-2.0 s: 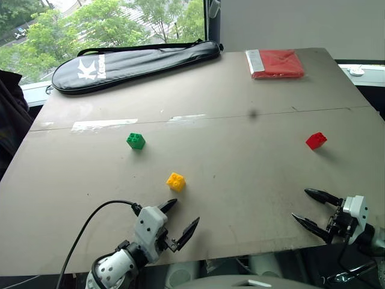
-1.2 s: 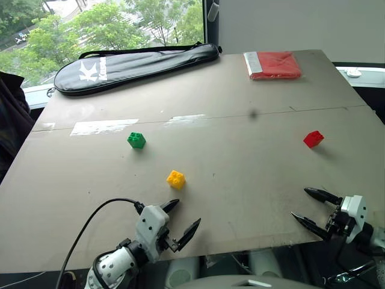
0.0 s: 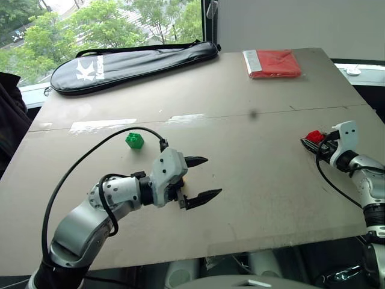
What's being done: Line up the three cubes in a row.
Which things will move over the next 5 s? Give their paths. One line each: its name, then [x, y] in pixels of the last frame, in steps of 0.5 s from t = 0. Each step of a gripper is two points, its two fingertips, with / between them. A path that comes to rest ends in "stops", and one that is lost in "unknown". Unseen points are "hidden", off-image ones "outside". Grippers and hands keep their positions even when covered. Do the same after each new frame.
red cube block: [314, 138] [280, 144] [267, 155] [259, 163] [257, 168] stops
green cube block: [135, 141] [135, 141] [133, 141] [130, 141] [129, 141] [129, 141] [131, 140] [155, 140] [194, 139] [223, 148] [226, 156]
left gripper: [208, 160]/[222, 189] [206, 157]/[218, 186] [201, 160]/[212, 189] [197, 164]/[206, 194] [174, 157]/[188, 181] [120, 134]/[148, 144] [116, 136]/[143, 142] [148, 136]/[168, 143] [199, 136]/[208, 146] [236, 145]/[238, 157] [237, 153]/[240, 165]
right gripper: [318, 133]/[301, 139] [284, 138]/[269, 146] [265, 147]/[258, 159] [252, 154]/[253, 171] [248, 147]/[254, 174] [253, 132]/[257, 163] [263, 125]/[262, 155] [272, 126]/[268, 155] [280, 129]/[273, 158] [290, 136]/[282, 164] [293, 141]/[285, 170]

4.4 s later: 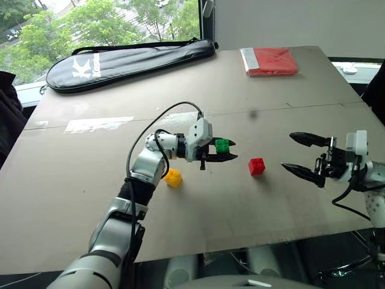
green cube block: [222, 147] [225, 155] [228, 163] [230, 168] stops
yellow cube block: [173, 179] [173, 179] [173, 179] [173, 179] [173, 179] [173, 179] [173, 179] [173, 179] [171, 179] [175, 173] [198, 166]
left gripper: [236, 143]/[238, 156] [237, 152]/[239, 164] [239, 160]/[241, 171] [234, 163]/[238, 180] [209, 156]/[215, 177] [183, 149]/[191, 173] [170, 166]/[185, 186] [169, 166]/[190, 182] [170, 164]/[188, 176] [182, 163]/[191, 172] [209, 161]/[211, 172]
right gripper: [289, 135]/[281, 163] [292, 140]/[284, 169] [295, 146]/[287, 174] [297, 149]/[289, 178] [295, 150]/[288, 179] [294, 151]/[287, 181] [291, 154]/[287, 185] [291, 157]/[288, 189] [289, 157]/[288, 191] [288, 158]/[286, 193] [289, 160]/[286, 194]

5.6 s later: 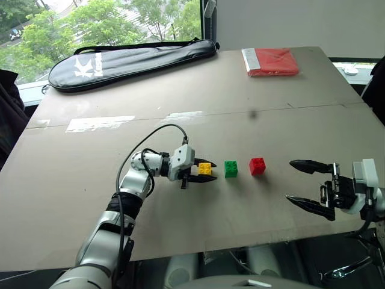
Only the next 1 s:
left gripper: [217, 166]/[217, 178] [215, 157]/[217, 184] [184, 169]/[190, 194]

